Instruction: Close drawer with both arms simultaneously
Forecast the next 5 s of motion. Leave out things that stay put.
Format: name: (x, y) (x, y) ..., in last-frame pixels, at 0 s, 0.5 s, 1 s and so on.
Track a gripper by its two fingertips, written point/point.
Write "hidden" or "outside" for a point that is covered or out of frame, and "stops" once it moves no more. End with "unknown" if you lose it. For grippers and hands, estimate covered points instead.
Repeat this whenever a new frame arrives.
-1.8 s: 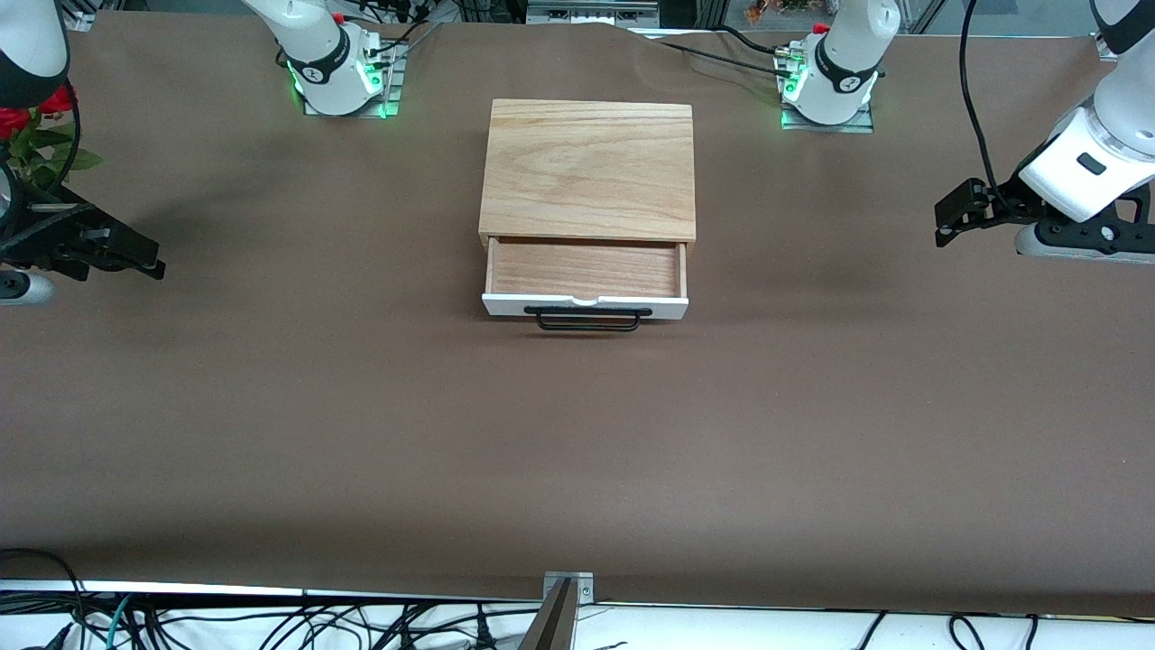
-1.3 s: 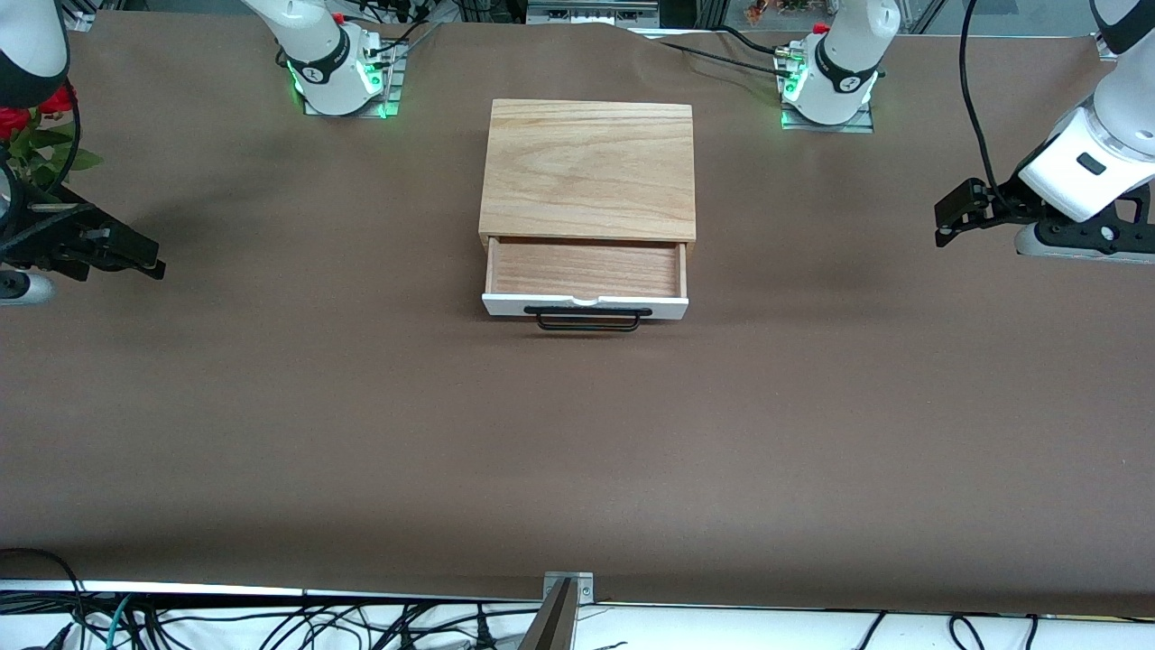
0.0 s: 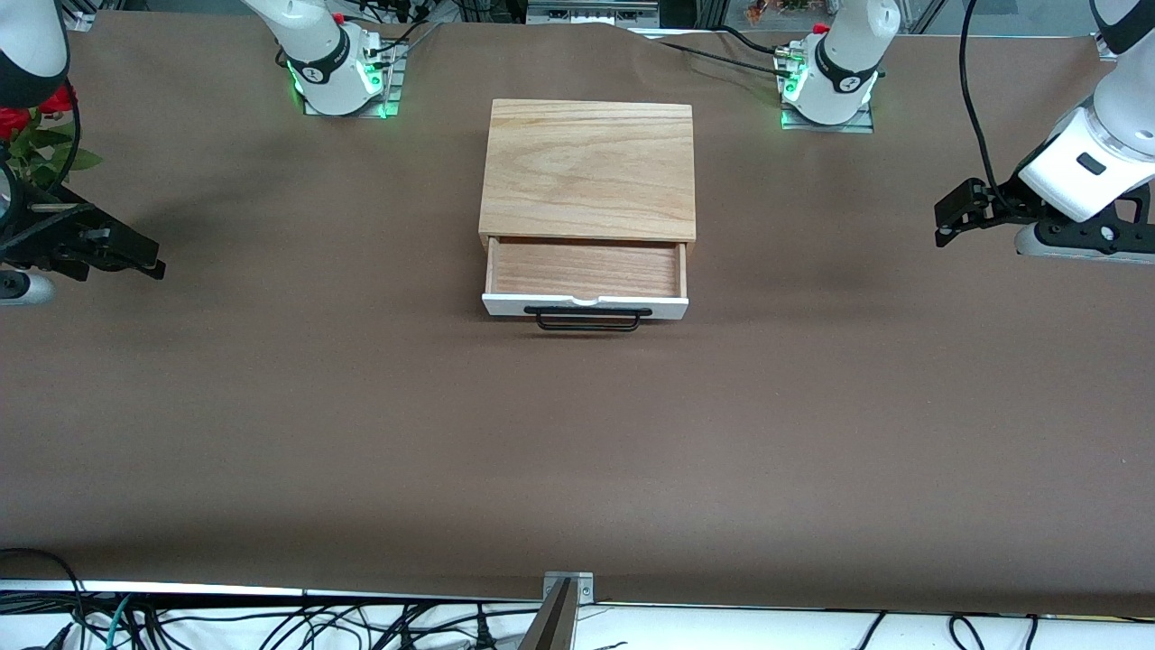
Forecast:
white-fronted wooden drawer: (587, 255) (587, 255) (587, 255) (587, 255) (587, 255) (587, 255) (587, 255) (587, 255) (587, 252) (587, 239) (587, 221)
robot's left gripper: (938, 241)/(1012, 247) (938, 241)/(1012, 247) (938, 241)/(1012, 247) (876, 253)/(941, 264) (763, 310)/(819, 325) (679, 337)/(729, 352) (643, 325)/(689, 341) (631, 321)/(675, 334) (620, 308)/(663, 320) (619, 292)/(663, 303) (621, 273)/(665, 284)
robot's right gripper: (90, 275)/(160, 273) (90, 275)/(160, 273) (93, 275)/(163, 274) (152, 288)/(221, 280) (259, 336)/(323, 319) (374, 370)/(428, 350) (440, 363)/(490, 341) (481, 352)/(529, 329) (498, 343)/(545, 320) (512, 327)/(558, 304) (516, 305)/(560, 280)

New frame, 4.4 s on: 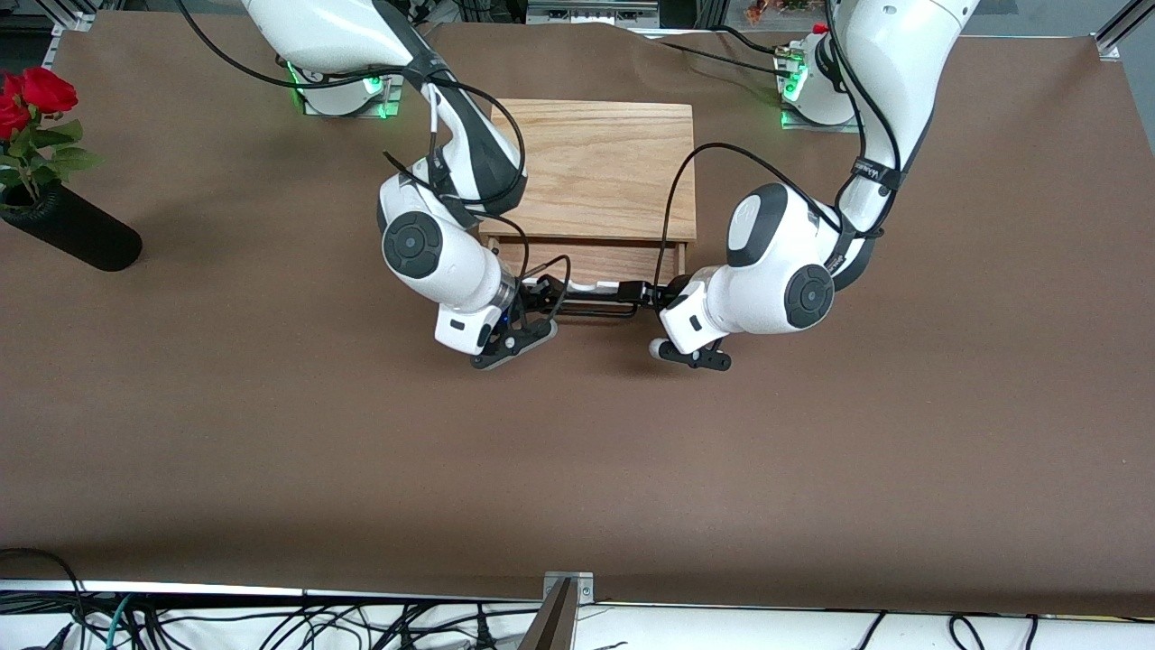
white-fronted wooden drawer: (587, 242) (587, 224) (587, 206) stops
robot's left gripper: (619, 295)/(663, 306) (621, 277)/(665, 287) (623, 260)/(667, 268) (628, 258)/(672, 266) (672, 276)/(721, 286) (787, 277)/(847, 287) (878, 264)/(952, 269) (917, 245)/(989, 245) (920, 230)/(991, 232) (924, 231)/(995, 232) (934, 233)/(1005, 232)
robot's right gripper: (510, 332)/(556, 309) (515, 308)/(560, 284) (515, 286)/(558, 260) (516, 280)/(559, 254) (514, 286)/(559, 259) (438, 340)/(490, 315) (303, 369)/(366, 354) (164, 353)/(232, 349) (67, 311)/(147, 311) (52, 287)/(133, 288) (70, 271)/(147, 271)

